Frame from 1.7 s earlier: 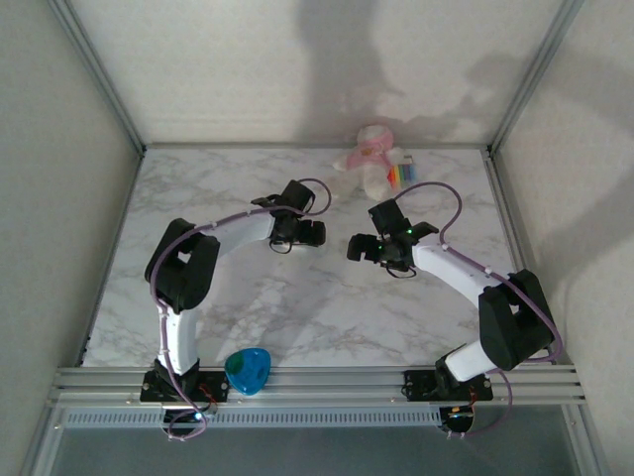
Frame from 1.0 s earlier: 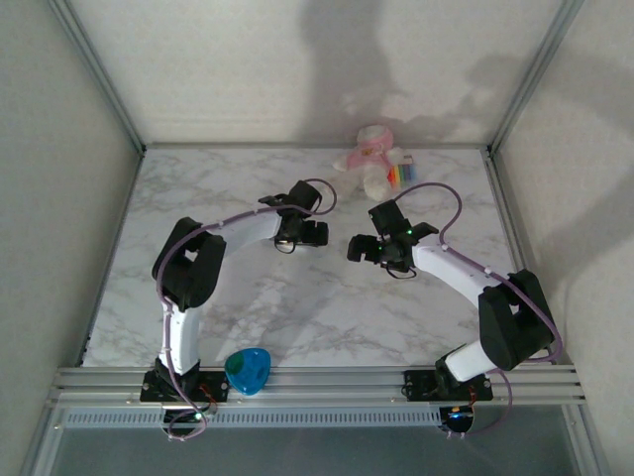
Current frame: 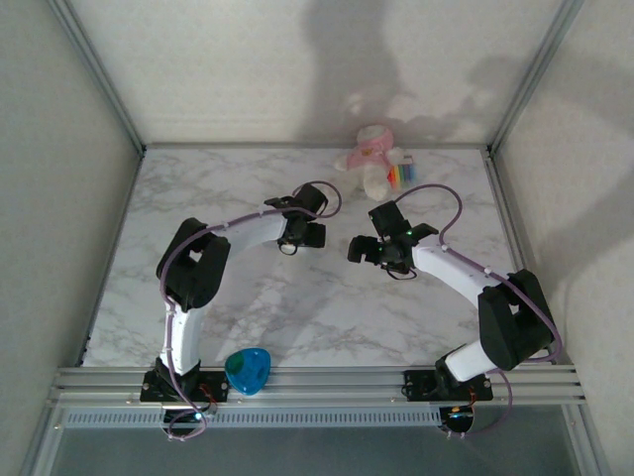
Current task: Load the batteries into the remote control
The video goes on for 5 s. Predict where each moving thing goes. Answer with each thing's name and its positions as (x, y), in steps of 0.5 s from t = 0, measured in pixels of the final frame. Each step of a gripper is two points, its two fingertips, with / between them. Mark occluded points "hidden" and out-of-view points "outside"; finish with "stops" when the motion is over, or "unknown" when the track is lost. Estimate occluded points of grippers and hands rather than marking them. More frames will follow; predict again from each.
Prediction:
robot's left gripper: (293, 239)/(317, 241) (293, 239)/(317, 242) (291, 240)/(319, 242) (291, 239)/(318, 240) (291, 240)/(315, 240) (290, 240)/(315, 242) (286, 238)/(315, 239) (257, 228)/(289, 216) (233, 254)/(262, 236) stops
robot's right gripper: (356, 256)/(389, 264) (356, 256)/(388, 264) (356, 256)/(389, 264) (357, 258)/(389, 265) (357, 258)/(389, 265) (357, 258)/(389, 265) (356, 258)/(389, 265) (331, 239)/(357, 241) (301, 238)/(325, 236) (295, 257)/(319, 254) (321, 238)/(341, 235)

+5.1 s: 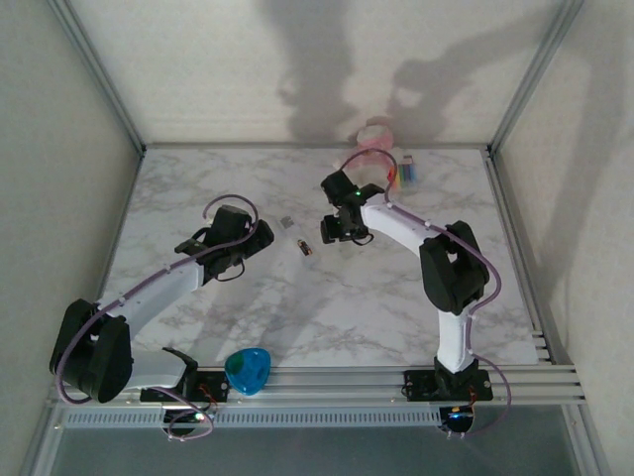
white battery cover: (344, 247) (344, 247) (344, 247) (343, 246) hidden hidden (304, 249) stops
robot's left gripper: (234, 251)/(263, 233) (236, 252)/(265, 235) (236, 252)/(265, 235) (236, 253)/(265, 235) (231, 257)/(260, 239) (219, 265)/(246, 244) stops
robot's right gripper: (330, 238)/(348, 235) (339, 245)/(356, 241) (340, 247)/(353, 244) (340, 246)/(347, 244) (329, 245)/(335, 242) (299, 239)/(305, 236) (298, 240)/(304, 237) stops

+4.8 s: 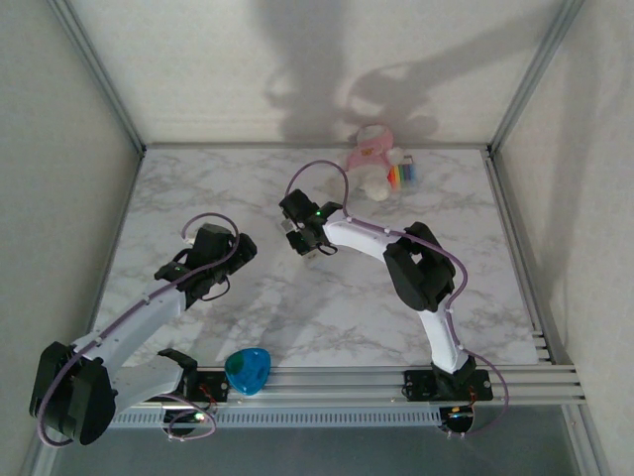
robot's right gripper: (301, 244)/(307, 241) (302, 242)/(308, 239) (304, 247)/(310, 244) (302, 244)/(308, 241) (301, 245)/(308, 242) (302, 248)/(308, 244) (301, 251)/(312, 245) (299, 250)/(314, 243) (306, 244)/(318, 239) (306, 245)/(319, 240) (304, 252)/(324, 244)

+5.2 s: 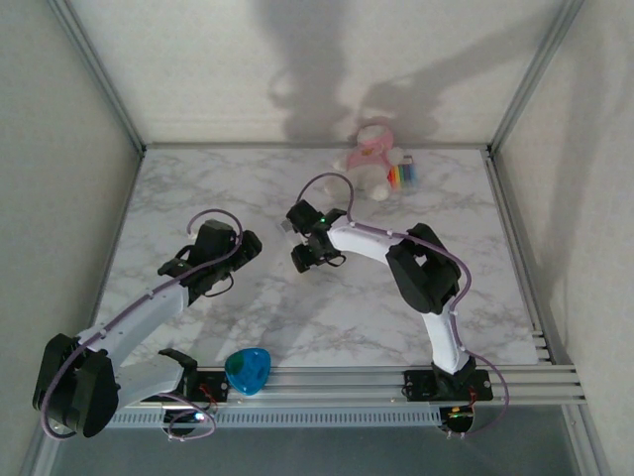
white remote control: (298, 244) (297, 244) (291, 223) (296, 167) (296, 136) (292, 130) (292, 129) (294, 133) (297, 185) (300, 226) (303, 234)
white battery cover: hidden hidden hidden (299, 183) (299, 155) (296, 149) (296, 148) (298, 152) hidden hidden hidden
robot's left gripper: (224, 262)/(251, 242) (224, 258)/(251, 238) (236, 230)/(256, 207) (257, 182)/(261, 160) (285, 149)/(280, 131) (294, 145)/(290, 128) (296, 141)/(292, 129) (297, 142)/(295, 132) (288, 187)/(297, 177) (297, 244)/(312, 241) (297, 252)/(314, 252)
robot's right gripper: (303, 264)/(323, 256) (306, 263)/(317, 258) (297, 244)/(309, 243) (295, 191)/(304, 196) (296, 164)/(300, 173) (295, 159)/(298, 168) (294, 161)/(297, 169) (295, 160)/(299, 172) (334, 180)/(353, 193) (356, 201)/(384, 212) (363, 203)/(392, 216)

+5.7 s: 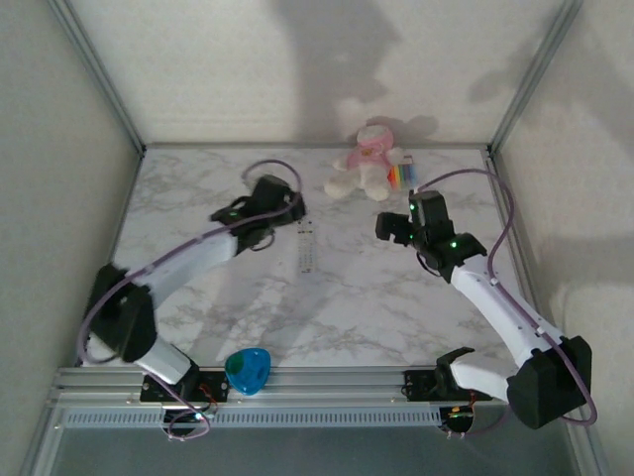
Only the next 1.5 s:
robot's left gripper: (260, 212)/(294, 202) (139, 265)/(170, 240) (150, 244)/(182, 225) (161, 234)/(195, 222)
robot's right gripper: (385, 222)/(421, 227) (416, 238)/(452, 239) (419, 229)/(452, 233) (413, 229)/(446, 231)

